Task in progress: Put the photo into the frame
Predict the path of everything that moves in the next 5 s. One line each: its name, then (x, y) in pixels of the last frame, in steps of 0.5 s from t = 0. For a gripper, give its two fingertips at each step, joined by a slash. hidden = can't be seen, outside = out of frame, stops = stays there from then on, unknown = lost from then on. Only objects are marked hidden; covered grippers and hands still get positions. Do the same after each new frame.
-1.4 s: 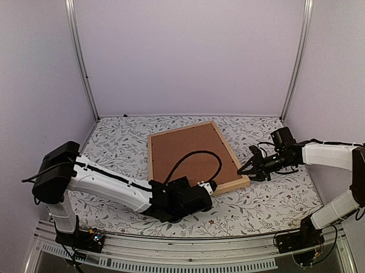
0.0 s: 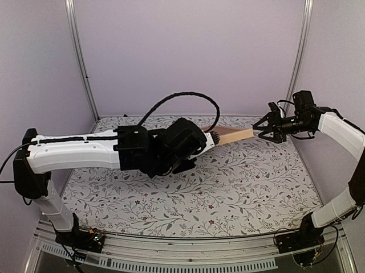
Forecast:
wooden frame with cat photo: (194, 137) (180, 125) (171, 117) (171, 121) (178, 128) (181, 132) (181, 137) (186, 144) (197, 152) (205, 156) (208, 159)
robot's left gripper: (185, 141)/(189, 151) (178, 92)/(184, 100) (170, 76)/(176, 80) (159, 70)/(164, 72) (156, 69)/(159, 68) (158, 73)/(160, 72) (152, 78)/(153, 77) (152, 88)/(153, 86) (128, 75)/(135, 72) (122, 86)/(132, 82) (123, 97)/(134, 93)
robot's right gripper: (254, 127)/(259, 136) (255, 126)/(261, 134) (254, 121)/(260, 129) (245, 105)/(250, 106) (232, 104)/(235, 99) (222, 115)/(222, 110) (221, 118)/(220, 116) (220, 126)/(219, 125) (227, 129)/(227, 130) (228, 135)/(229, 138) (229, 137)/(231, 141)

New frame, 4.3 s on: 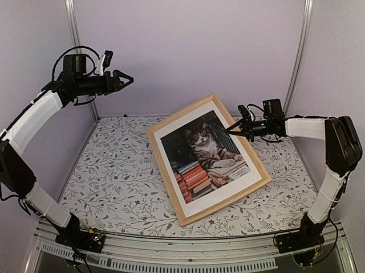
wooden frame with cat photo: (204, 155) (207, 158) (207, 158) (207, 161) (206, 167) (206, 169) stops
robot's left gripper: (123, 83)/(133, 80) (123, 94)/(133, 90) (122, 104)/(133, 99) (122, 111)/(133, 106) (121, 115)/(132, 111) (113, 114)/(128, 111) (96, 113)/(116, 110) (87, 115)/(107, 112) (82, 122)/(102, 119) (83, 119)/(102, 118) (87, 120)/(106, 120)
robot's right gripper: (227, 130)/(228, 133) (229, 137)/(230, 140) (230, 138)/(232, 142) (230, 145)/(234, 151) (233, 156)/(240, 163) (240, 159)/(249, 164) (245, 136)/(258, 138) (254, 121)/(274, 121) (258, 123)/(278, 122) (260, 125)/(280, 124) (262, 125)/(281, 124)

